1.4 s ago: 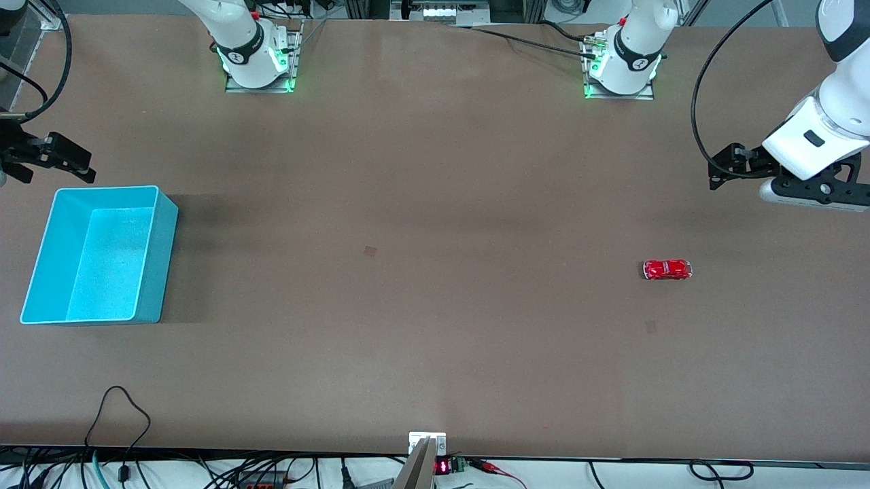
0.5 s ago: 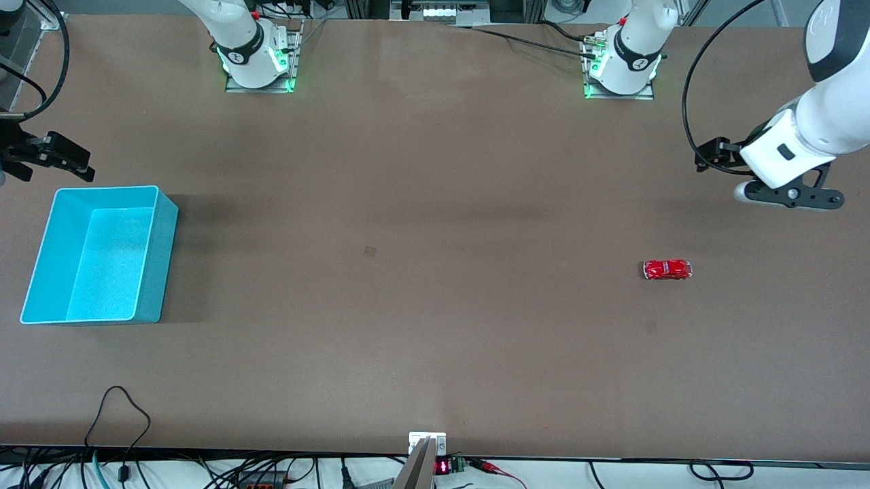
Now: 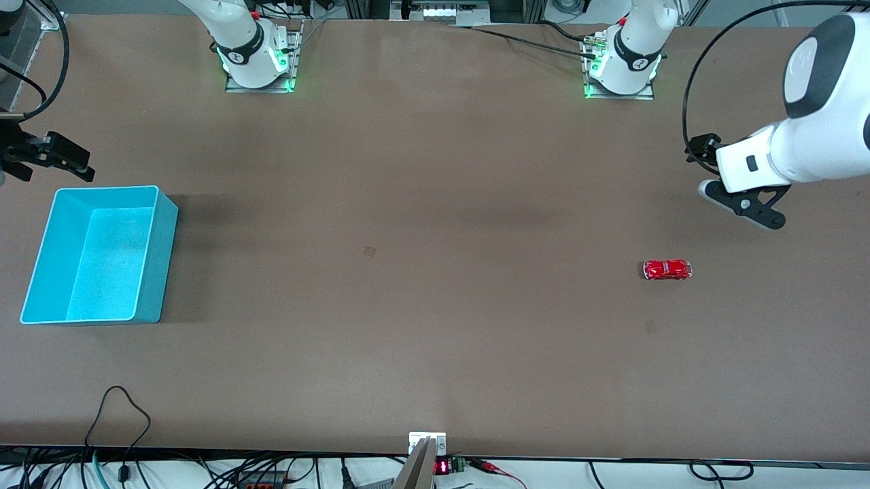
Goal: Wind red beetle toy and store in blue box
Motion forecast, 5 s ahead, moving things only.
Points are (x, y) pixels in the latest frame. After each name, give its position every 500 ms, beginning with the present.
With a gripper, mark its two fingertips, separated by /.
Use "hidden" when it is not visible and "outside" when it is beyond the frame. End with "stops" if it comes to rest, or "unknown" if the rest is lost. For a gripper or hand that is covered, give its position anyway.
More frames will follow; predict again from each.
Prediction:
red beetle toy car: (666, 270) (666, 270) (666, 270) (666, 270) (666, 270) (666, 270) (666, 270) (679, 269) (703, 268) (711, 266) (719, 265)
robot's left gripper: (692, 158)/(735, 179) (701, 195)/(726, 231) (683, 239)/(695, 275) (674, 243)/(683, 278) (668, 249)/(675, 280) (666, 261)/(669, 276) (667, 261)/(669, 276) (677, 260)/(679, 275) (704, 259)/(708, 274) (711, 258)/(715, 274) (720, 258)/(724, 273)

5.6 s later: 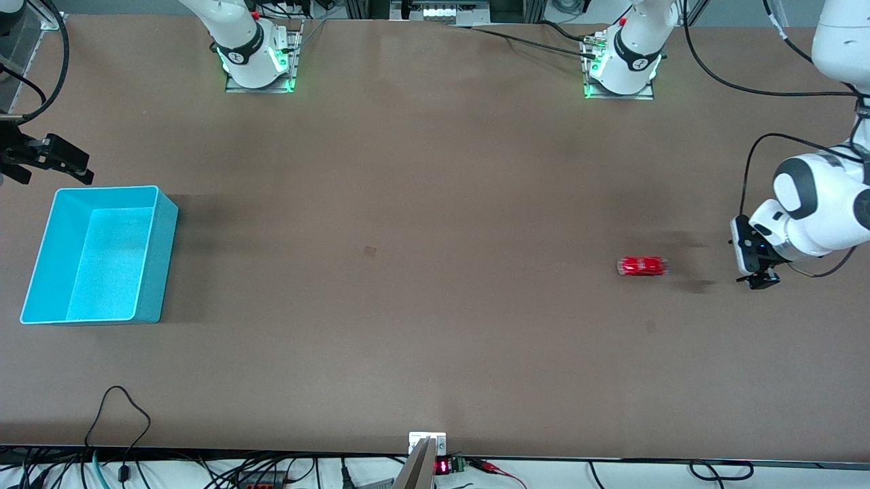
red beetle toy car: (642, 266) (481, 264) (386, 262) (291, 261) (196, 259) stops
robot's left gripper: (731, 244)/(739, 279) (759, 219)/(771, 257) (764, 196)/(783, 234) (751, 180)/(778, 215) (731, 170)/(772, 196) (703, 176)/(752, 193) (696, 190)/(747, 200) (714, 199)/(767, 200) (704, 192)/(757, 195) (704, 189)/(756, 191) (703, 178)/(756, 181)
robot's right gripper: (31, 180)/(88, 181) (31, 180)/(88, 181) (31, 180)/(88, 181) (30, 180)/(87, 181) (27, 187)/(85, 188) (38, 194)/(94, 194) (75, 210)/(127, 208) (105, 233)/(154, 223) (136, 265)/(171, 237) (162, 264)/(180, 229) (181, 275)/(190, 240)

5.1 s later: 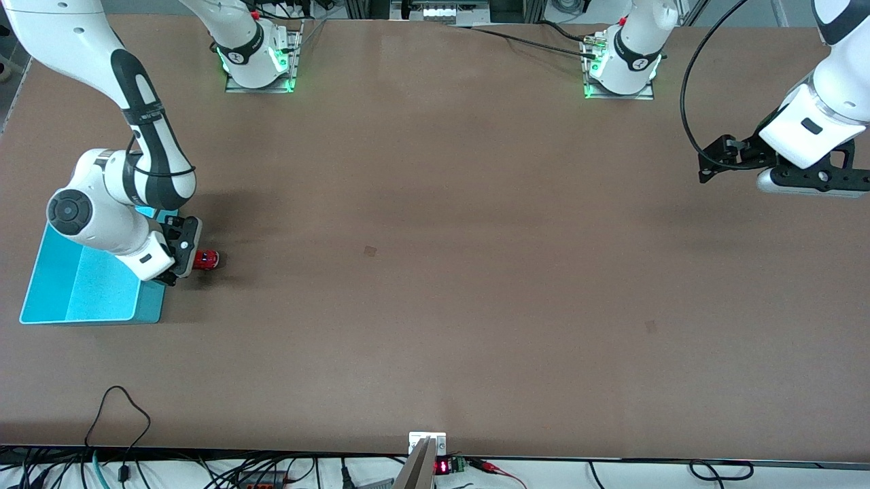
red beetle toy car: (196, 259) (196, 259) (198, 260) (201, 262) (208, 276) (163, 283) (131, 257) (98, 246) (107, 254) (116, 263) (121, 268)
robot's right gripper: (183, 276)/(192, 240) (190, 277)/(198, 242) (197, 276)/(203, 247) (204, 274)/(208, 257) (206, 291)/(218, 273) (161, 295)/(182, 284) (122, 264)/(142, 259) (92, 255)/(111, 253) (110, 267)/(127, 266) (107, 275)/(130, 272) (84, 274)/(120, 268)

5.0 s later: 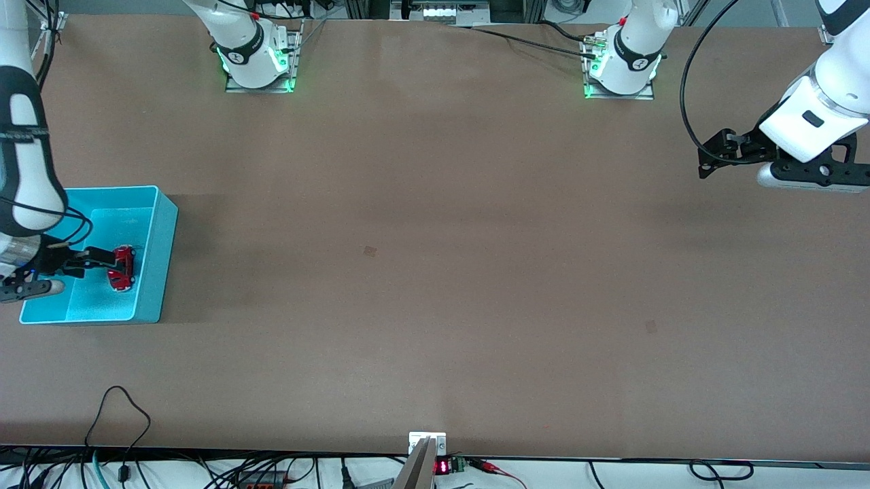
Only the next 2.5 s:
robot's right gripper: (84, 274)/(120, 268) (54, 277)/(95, 265) (64, 224)/(112, 219) (43, 173)/(93, 174) (53, 165)/(103, 167) (55, 153)/(104, 156)

